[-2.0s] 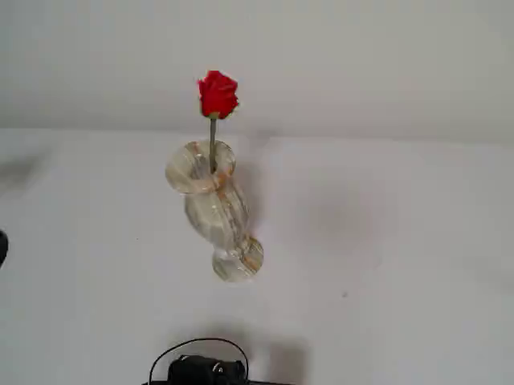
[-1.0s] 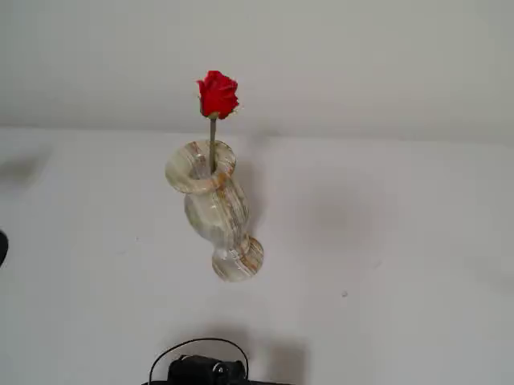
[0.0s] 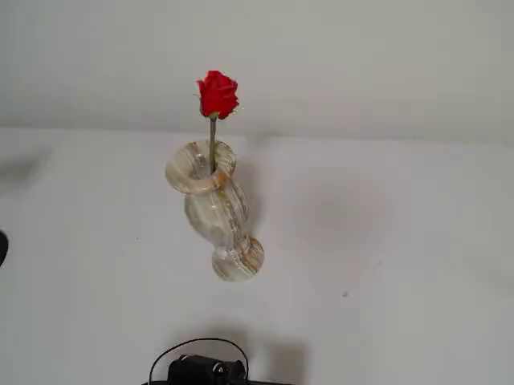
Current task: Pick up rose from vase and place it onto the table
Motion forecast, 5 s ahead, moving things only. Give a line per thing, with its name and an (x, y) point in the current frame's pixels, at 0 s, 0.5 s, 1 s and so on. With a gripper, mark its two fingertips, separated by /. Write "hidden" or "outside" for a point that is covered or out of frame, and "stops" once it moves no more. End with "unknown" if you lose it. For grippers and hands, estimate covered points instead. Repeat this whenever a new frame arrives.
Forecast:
red rose with green stem: (215, 133) (215, 133) (215, 133) (215, 133) (221, 137) (233, 128) (238, 95) (313, 149) (309, 237) (327, 298) (336, 291)
black robot gripper: outside (207, 344)/(201, 339) (196, 200)/(187, 201) (218, 149)/(199, 149) (241, 133)/(214, 131) (252, 113)/(236, 111) (255, 64)/(241, 63) (362, 96)/(339, 93) (346, 207)/(332, 204) (352, 277)/(343, 274) (355, 277)/(345, 273)

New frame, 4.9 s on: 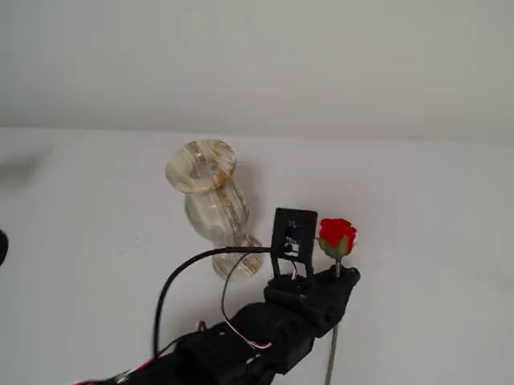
red rose with green stem: (336, 289) (339, 299) (355, 303) (373, 308) stops
black robot gripper: (355, 274)/(345, 270) (359, 286)/(344, 285) (380, 285)/(346, 292) (381, 277)/(371, 279) (285, 278)/(278, 274) (226, 308)/(221, 302) (204, 361)/(199, 355) outside outside outside outside

